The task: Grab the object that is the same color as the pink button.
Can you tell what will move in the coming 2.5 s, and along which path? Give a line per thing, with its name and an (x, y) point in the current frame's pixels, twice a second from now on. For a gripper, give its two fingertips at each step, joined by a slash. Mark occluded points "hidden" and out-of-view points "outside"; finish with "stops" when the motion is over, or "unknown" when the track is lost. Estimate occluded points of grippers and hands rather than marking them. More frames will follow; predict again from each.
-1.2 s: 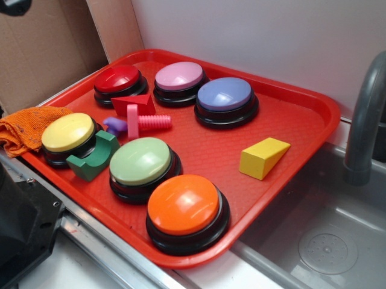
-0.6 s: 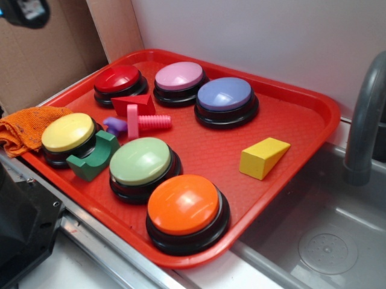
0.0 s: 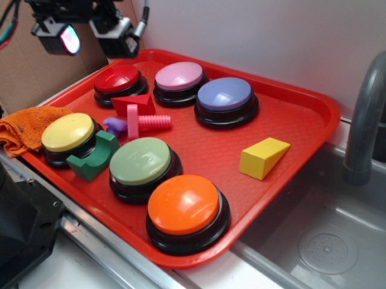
pink toy bolt: (145, 122) (145, 122) (147, 122) (149, 122) (151, 122) (144, 101)
robot's right gripper: (76, 55)/(123, 57) (109, 94)/(151, 92) (127, 114)/(166, 116) (139, 125)/(171, 128) (143, 128)/(161, 130) (132, 101)/(148, 104)

